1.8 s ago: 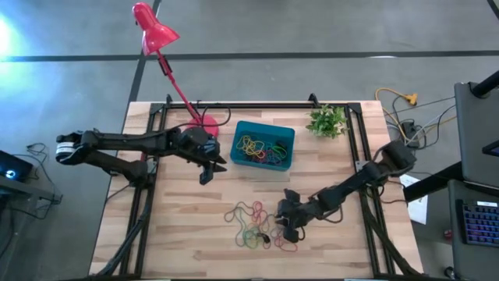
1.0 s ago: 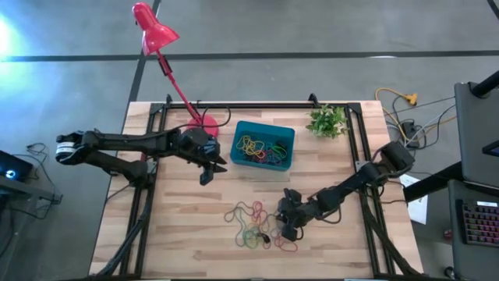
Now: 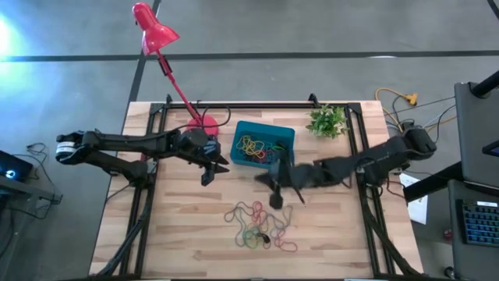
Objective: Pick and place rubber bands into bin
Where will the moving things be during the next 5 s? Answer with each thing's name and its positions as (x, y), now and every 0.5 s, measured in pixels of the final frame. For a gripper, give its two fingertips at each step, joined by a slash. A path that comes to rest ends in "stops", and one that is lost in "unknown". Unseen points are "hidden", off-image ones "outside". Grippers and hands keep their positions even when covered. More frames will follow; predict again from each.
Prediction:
purple rubber band: (261, 189) (256, 153) (260, 155) (264, 156) stops
robot's left gripper: (229, 164)/(229, 169) (228, 176)/(227, 182) (228, 177)/(228, 183) (228, 177)/(228, 183) (230, 194)/(229, 200) (234, 208)/(233, 214) (236, 206)/(236, 212) (237, 205)/(237, 207) (241, 206)/(241, 206) (237, 203)/(237, 203) (233, 202)/(233, 202)
robot's right gripper: (255, 179)/(255, 179) (250, 144)/(250, 143) (248, 146)/(248, 146) (247, 152)/(248, 148) (263, 196)/(263, 191) (276, 220)/(275, 214) (287, 225)/(287, 220) (288, 225)/(288, 220) (288, 225)/(288, 220) (285, 220)/(285, 215) (284, 218)/(284, 213)

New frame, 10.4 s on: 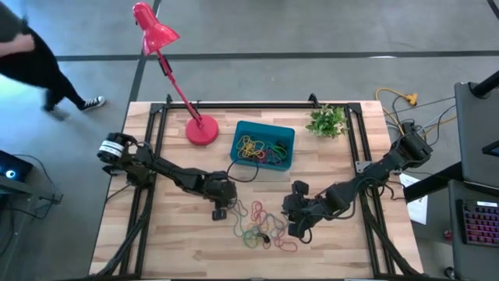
green rubber band: (239, 219) (239, 213) (239, 198) (247, 156) (244, 149) stops
robot's left gripper: (230, 199)/(230, 201) (233, 196)/(233, 196) (239, 187)/(239, 187) (249, 145)/(249, 145) (248, 128)/(248, 128) (248, 129)/(249, 131) (251, 136)/(252, 142) (241, 159)/(241, 166) (233, 182)/(231, 189) stops
robot's right gripper: (281, 212)/(282, 207) (282, 212)/(282, 207) (280, 210)/(281, 205) (276, 206)/(278, 202) (273, 200)/(275, 196) (273, 200)/(275, 196) (272, 198)/(274, 194) (281, 217)/(282, 212) (291, 211)/(292, 206) (286, 220)/(286, 215) (286, 221)/(287, 217)

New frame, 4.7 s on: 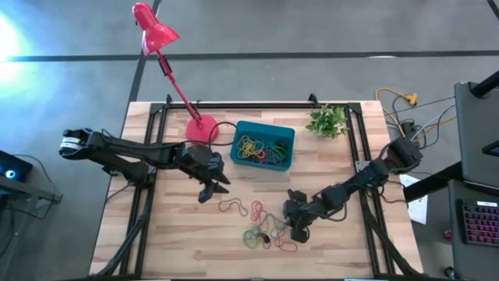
grey rubber band: (282, 222) (282, 222) (283, 222) (285, 222) (287, 224) (288, 225) (289, 219) (288, 214) stops
robot's right gripper: (284, 224)/(285, 219) (287, 221)/(288, 217) (289, 223)/(289, 220) (296, 227)/(296, 224) (298, 230)/(299, 227) (298, 231)/(298, 228) (295, 214)/(296, 211) (292, 203)/(293, 200) (290, 206)/(290, 204) (287, 209)/(287, 207) (285, 204)/(285, 201)

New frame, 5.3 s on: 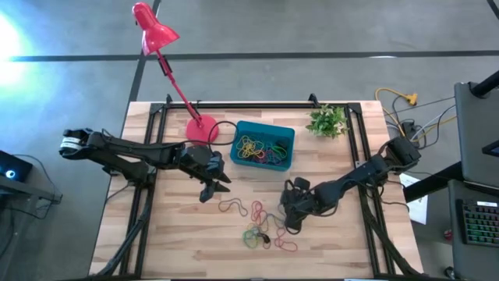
grey rubber band: (285, 212) (285, 211) (285, 209) (285, 209) (285, 209) (284, 209) (279, 206) (268, 194) (261, 171) (261, 149) (263, 150)
robot's right gripper: (285, 208)/(286, 201) (288, 209)/(293, 198) (288, 205)/(294, 196) (290, 202)/(294, 194) (290, 199)/(292, 195) (290, 199)/(290, 199) (281, 199)/(281, 199) (265, 187)/(265, 187) (258, 149)/(258, 149) (263, 129)/(263, 129) (263, 136)/(263, 136)

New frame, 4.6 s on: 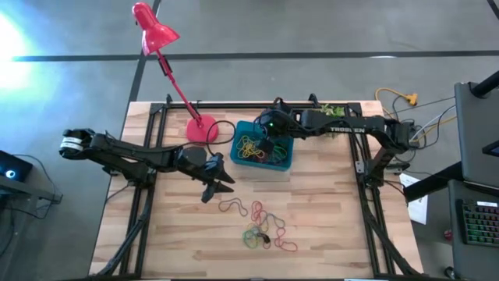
dark brown rubber band: (234, 207) (234, 207) (234, 207) (234, 207) (234, 207) (235, 207) (236, 206) (237, 206) (236, 202) (233, 199) (233, 196)
robot's left gripper: (235, 183)/(234, 190) (235, 183)/(234, 190) (235, 186)/(234, 192) (232, 200)/(230, 207) (231, 194)/(230, 201) (233, 193)/(231, 201) (234, 200)/(233, 207) (237, 194)/(236, 201) (231, 190)/(231, 197) (222, 191)/(222, 198) (224, 197)/(225, 204)
robot's right gripper: (263, 128)/(263, 128) (261, 140)/(262, 139) (260, 150)/(264, 142) (266, 182)/(267, 174) (284, 199)/(285, 192) (295, 199)/(298, 193) stops

